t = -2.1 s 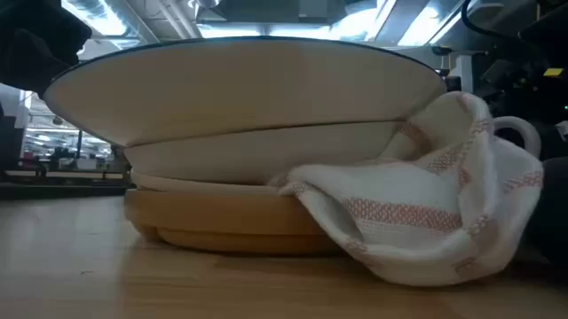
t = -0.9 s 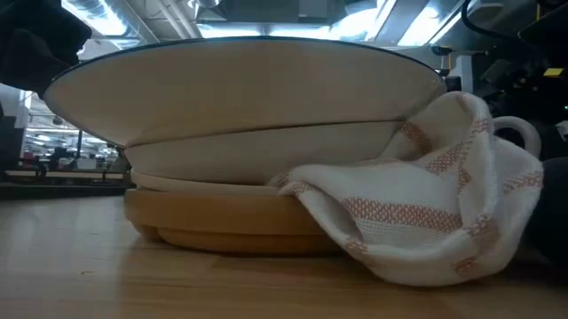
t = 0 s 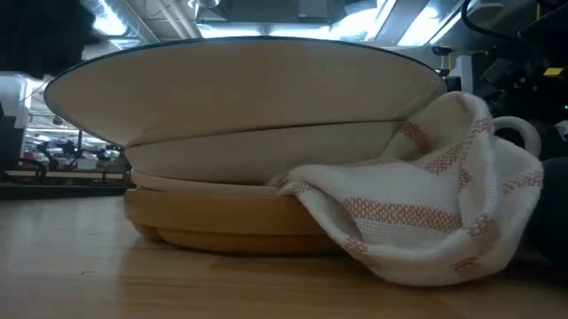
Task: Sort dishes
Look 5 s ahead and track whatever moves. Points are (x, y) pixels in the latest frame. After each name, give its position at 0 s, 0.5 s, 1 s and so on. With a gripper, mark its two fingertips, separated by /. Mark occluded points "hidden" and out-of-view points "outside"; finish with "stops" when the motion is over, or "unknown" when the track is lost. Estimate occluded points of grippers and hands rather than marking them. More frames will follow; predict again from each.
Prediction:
blue patterned plate with white underside: (245, 97) (245, 97) (245, 97) (245, 97) (245, 97) (245, 97) (245, 98) (244, 99) (244, 101) (249, 79) (255, 51)
plain white plate: (280, 149) (280, 149) (280, 149) (280, 149) (280, 149) (280, 149) (280, 149) (280, 149) (280, 149) (284, 144) (288, 139)
robot's left gripper: (148, 78)/(110, 45) outside (161, 30)/outside (133, 144)/(146, 81) (110, 155)/(132, 78) (116, 175)/(150, 86) (126, 195)/(162, 119) (118, 202)/(149, 155) (115, 200)/(147, 157) (135, 170)/(140, 161) (151, 114)/(152, 113)
robot's right gripper: (447, 156)/(442, 149) (446, 155)/(442, 148) (447, 155)/(442, 148) (438, 141)/(435, 136) stops

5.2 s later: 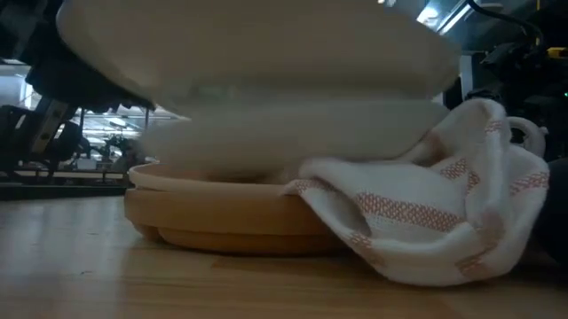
blue patterned plate with white underside: (257, 40) (261, 13) (255, 14) (245, 34) (252, 50) (270, 61) (272, 67) (271, 70) (272, 71) (268, 65) (260, 56)
robot's left gripper: (150, 102)/(150, 101) (167, 57)/(167, 56) (205, 43)/(205, 43) (202, 54)/(202, 54) (214, 25)/(214, 25) (242, 49)/(242, 49) (244, 55)/(244, 55) (244, 57)/(244, 57) (242, 61)/(242, 61) (245, 57)/(245, 57) (242, 42)/(242, 42)
robot's right gripper: (442, 141)/(436, 137) (442, 141)/(436, 137) (442, 141)/(436, 137) (441, 139)/(435, 135) (441, 139)/(435, 135) (441, 139)/(435, 135) (436, 130)/(431, 127) (421, 96)/(422, 96) (420, 76)/(423, 78) (412, 67)/(414, 69) (403, 70)/(406, 73)

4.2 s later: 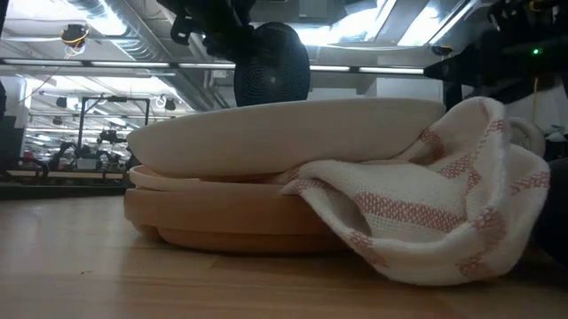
blue patterned plate with white underside: (272, 71) (264, 62) (257, 52) (252, 73) (248, 92) stops
robot's left gripper: (243, 59)/(243, 59) (246, 54)/(246, 54) (225, 29)/(225, 29) (197, 57)/(197, 57) (218, 78)/(218, 78) stops
robot's right gripper: (418, 71)/(420, 73) (406, 66)/(409, 68) (403, 70)/(406, 72) (404, 68)/(406, 71) (407, 79)/(411, 80) (407, 70)/(413, 69) (391, 84)/(398, 82) (390, 89)/(400, 86) (396, 112)/(405, 110) (397, 113)/(404, 112) (397, 115)/(398, 115)

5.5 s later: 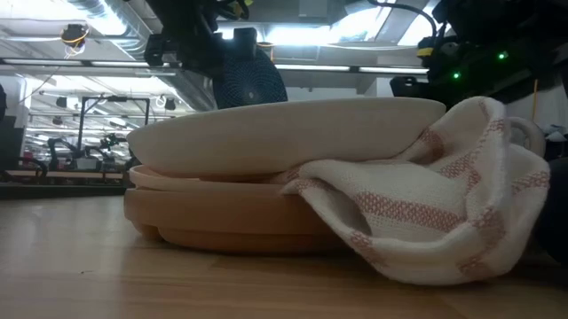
blue patterned plate with white underside: (251, 91) (252, 89) (267, 82) (261, 84) (254, 88) (246, 94) (239, 99) (235, 103) (234, 106) (231, 120) (231, 130)
robot's left gripper: (219, 78)/(219, 78) (223, 73)/(223, 73) (236, 68)/(236, 68) (232, 69)/(232, 69) (225, 73)/(225, 73) (217, 77)/(217, 77) (212, 85)/(212, 85) (210, 86)/(210, 86) (210, 92)/(210, 92) (210, 108)/(210, 108) (202, 132)/(211, 135)
robot's right gripper: (399, 114)/(400, 114) (425, 116)/(426, 116) (416, 119)/(418, 119) (401, 121)/(405, 121) (389, 122)/(391, 123) (371, 112)/(373, 113) (366, 109)/(368, 111) (359, 92)/(360, 95) stops

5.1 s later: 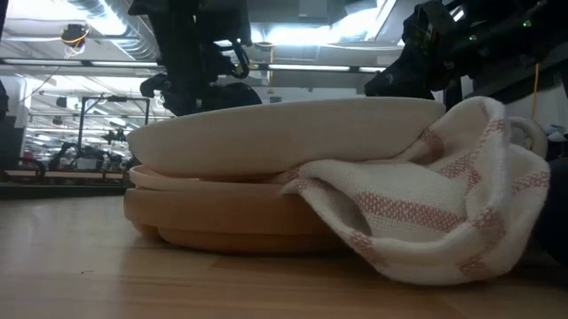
plain white plate: (286, 137) (286, 137) (286, 137) (286, 137) (286, 137) (286, 137) (281, 131) (270, 119) (263, 111) (255, 103) (265, 96)
robot's left gripper: (201, 132)/(212, 135) (194, 110)/(206, 112) (187, 87)/(200, 85) (180, 73)/(189, 62) (157, 78)/(165, 61) (182, 149)/(193, 140) (201, 154)/(208, 150) (209, 150)/(211, 148) (203, 153)/(208, 149) (203, 161)/(208, 159) (208, 170)/(209, 170)

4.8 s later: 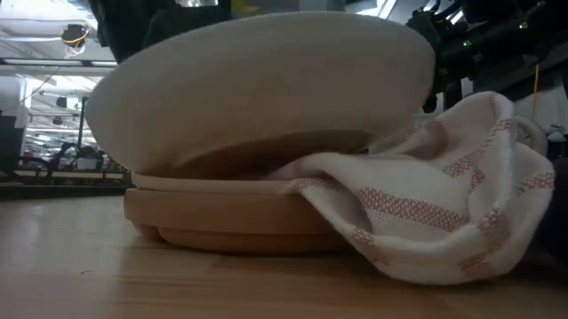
plain white plate: (260, 97) (273, 95) (278, 90) (271, 83) (263, 76) (259, 75) (259, 82) (260, 77) (264, 71) (275, 78) (269, 95)
beige floral mug: (453, 165) (453, 165) (453, 165) (453, 165) (453, 165) (457, 164) (467, 163) stops
robot's left gripper: (202, 175)/(206, 174) (210, 168)/(210, 168) (230, 80)/(230, 80) (221, 17)/(221, 17) (209, 30)/(209, 30) (221, 49)/(221, 49) (226, 45)/(226, 45) (235, 31)/(235, 31) (237, 27)/(237, 27) (250, 37)/(250, 37) (246, 50)/(246, 50)
robot's right gripper: (360, 95)/(362, 98) (360, 95)/(361, 98) (360, 93)/(361, 96) (360, 93)/(361, 96) (360, 90)/(360, 93) (359, 79)/(359, 82) (362, 67)/(361, 71) (358, 73)/(357, 76) stops

